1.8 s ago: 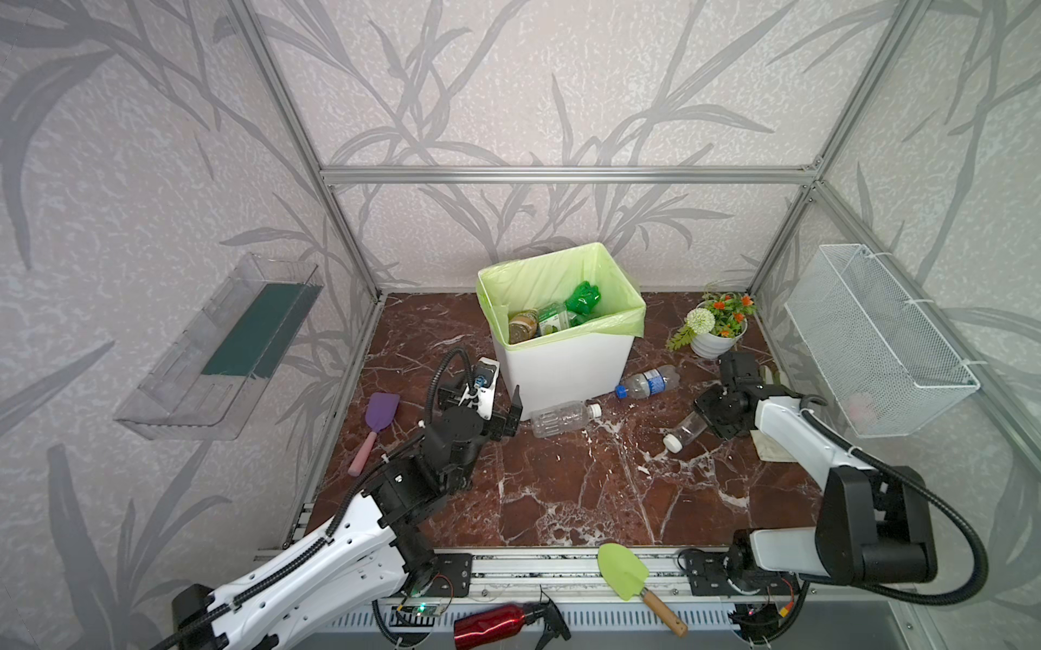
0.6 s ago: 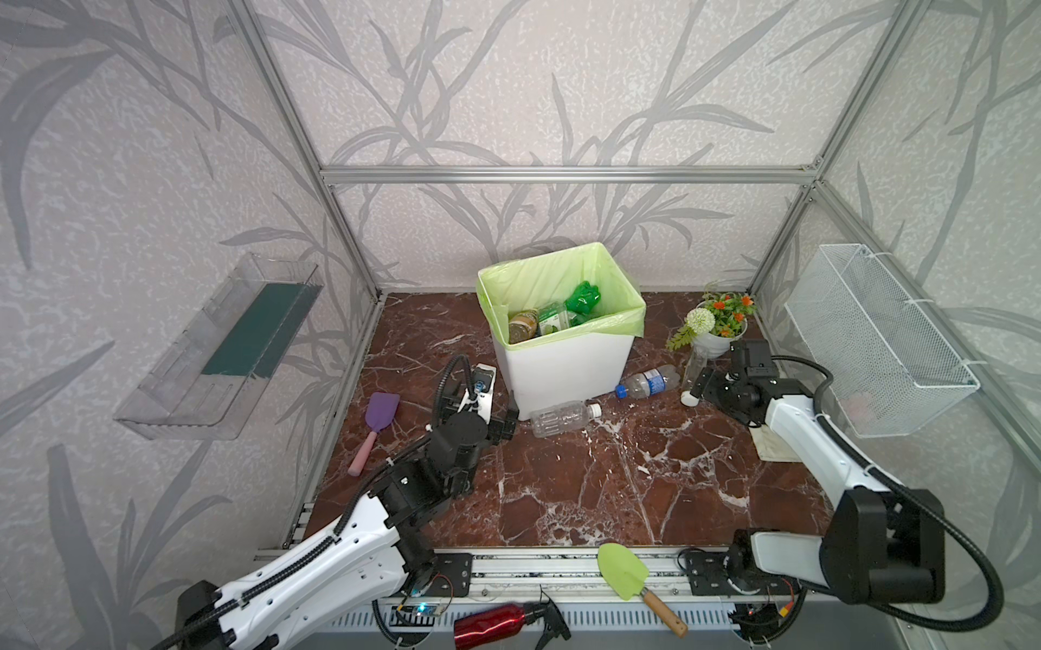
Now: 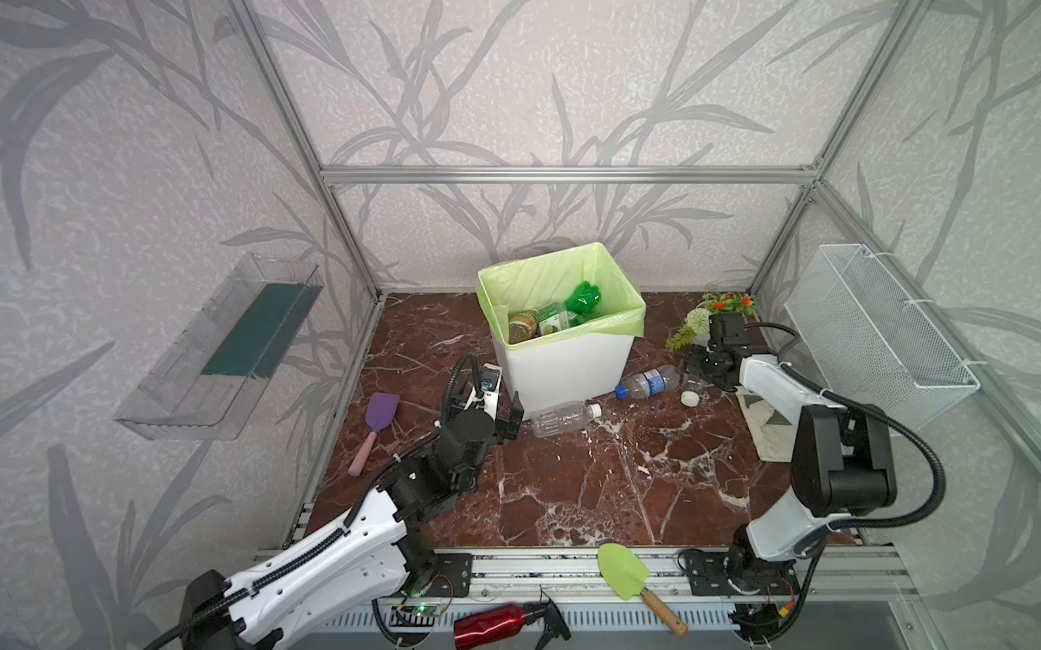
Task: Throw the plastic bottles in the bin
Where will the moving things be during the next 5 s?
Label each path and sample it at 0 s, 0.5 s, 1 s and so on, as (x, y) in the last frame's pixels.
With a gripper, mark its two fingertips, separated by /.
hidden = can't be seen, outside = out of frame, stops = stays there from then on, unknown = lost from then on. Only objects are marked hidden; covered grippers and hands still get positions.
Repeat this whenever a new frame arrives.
green-label plastic bottle: (695, 377) (705, 367) (731, 337) (743, 247) (577, 277) (551, 319) stops
blue-label bottle with blue cap: (647, 383) (647, 383) (647, 383) (647, 383) (647, 383) (647, 383) (647, 383) (646, 383) (653, 388) (708, 341) (778, 219)
left gripper: (446, 392)/(517, 392) (441, 393)/(515, 393) (435, 395)/(509, 395) (426, 399)/(499, 396) (431, 397)/(504, 398) (445, 401)/(514, 404) (501, 401)/(550, 421) (524, 404)/(570, 427) (520, 404)/(567, 426) (502, 403)/(552, 420) (480, 403)/(535, 411)
right gripper: (685, 357)/(701, 372) (697, 351)/(713, 367) (722, 327)/(741, 343) (731, 250)/(761, 264) (634, 236)/(673, 238) (703, 248)/(754, 251) (677, 342)/(697, 364) (661, 366)/(673, 388) (659, 373)/(673, 394) (704, 327)/(724, 348) (769, 208)/(800, 227)

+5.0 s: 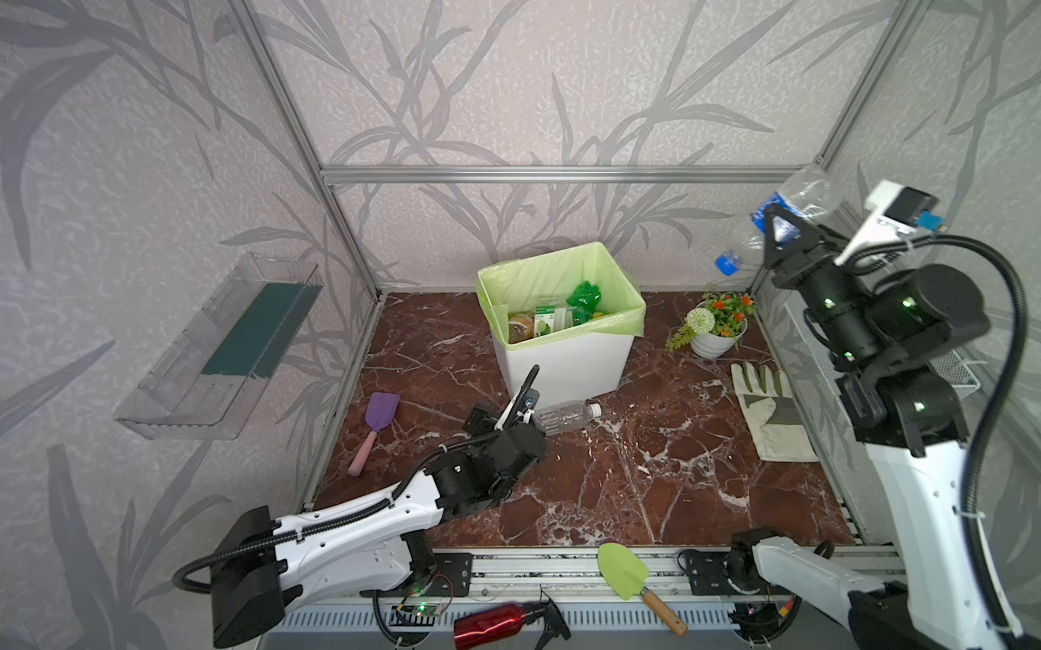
blue-label bottle with blue cap: (778, 219) (623, 290) (597, 306) stops
clear bottle with white cap: (564, 418) (564, 418) hidden hidden (571, 424) (569, 423) (575, 389) (581, 339) (579, 298) (577, 281) (577, 281)
left gripper: (480, 403)/(535, 411) (483, 404)/(536, 410) (521, 402)/(569, 411) (554, 400)/(595, 411) (556, 408)/(583, 425) (555, 412)/(573, 435) (555, 386)/(575, 408) (548, 342)/(574, 359) (531, 295)/(566, 304) (483, 285)/(535, 291) (412, 341)/(473, 336)
right gripper: (769, 208)/(800, 227) (639, 228)/(684, 227) (670, 303)/(706, 300) (721, 366)/(747, 363) (727, 374)/(752, 366) (732, 376)/(757, 365) (735, 376)/(762, 363) (736, 376)/(765, 361) (736, 372)/(766, 357) (731, 377)/(758, 362) (706, 381)/(738, 368)

